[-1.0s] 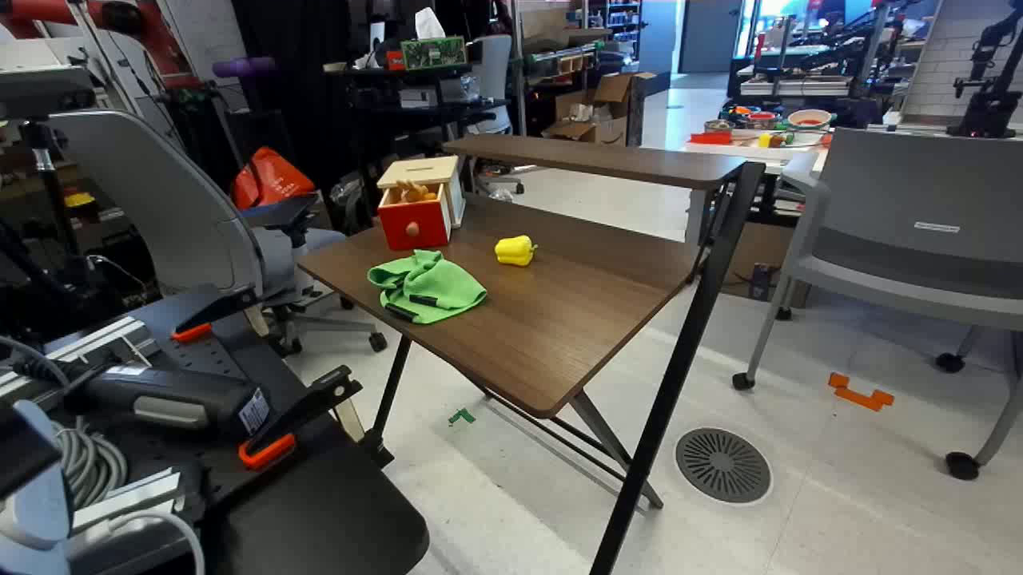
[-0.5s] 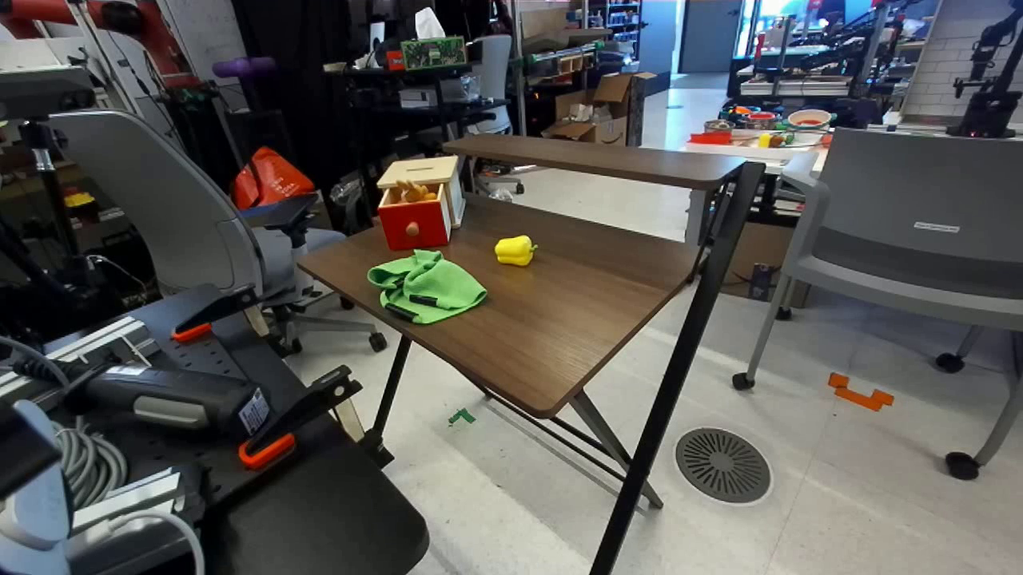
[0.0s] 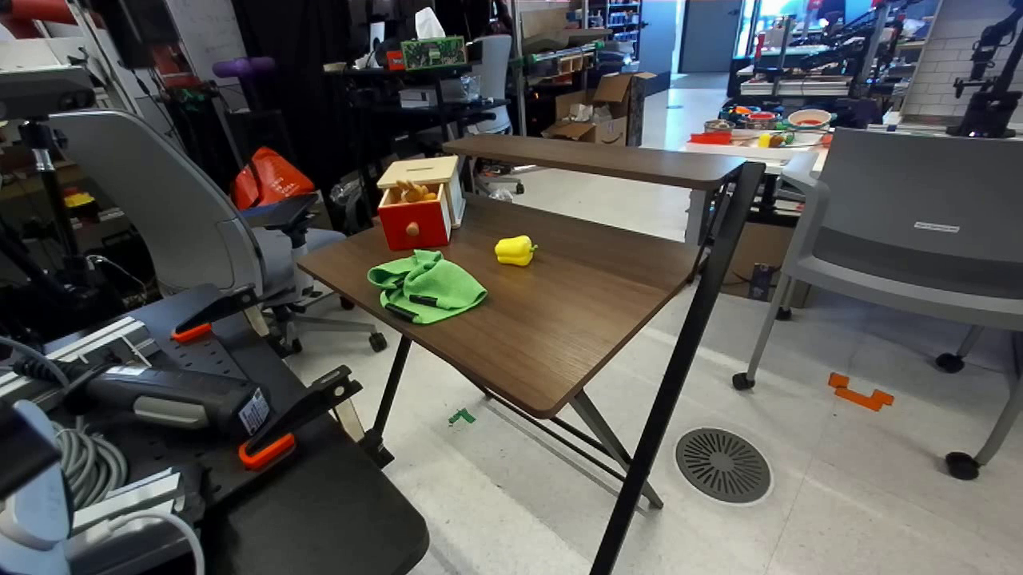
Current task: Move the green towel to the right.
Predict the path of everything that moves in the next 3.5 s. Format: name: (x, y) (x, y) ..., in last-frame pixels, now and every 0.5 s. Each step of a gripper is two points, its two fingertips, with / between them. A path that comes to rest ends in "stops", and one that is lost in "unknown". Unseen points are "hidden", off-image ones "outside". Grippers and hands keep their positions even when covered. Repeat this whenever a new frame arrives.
green towel: (425, 287) (425, 287) (425, 287) (426, 288) (437, 297) (453, 307) (498, 335) (519, 347)
gripper: (162, 38)/(145, 64) (321, 161)/(297, 161) (411, 233)/(382, 227) (432, 270)/(403, 259) (448, 296)/(421, 282) (471, 320)/(446, 301) (524, 348)/(500, 321) (539, 358)/(516, 327)

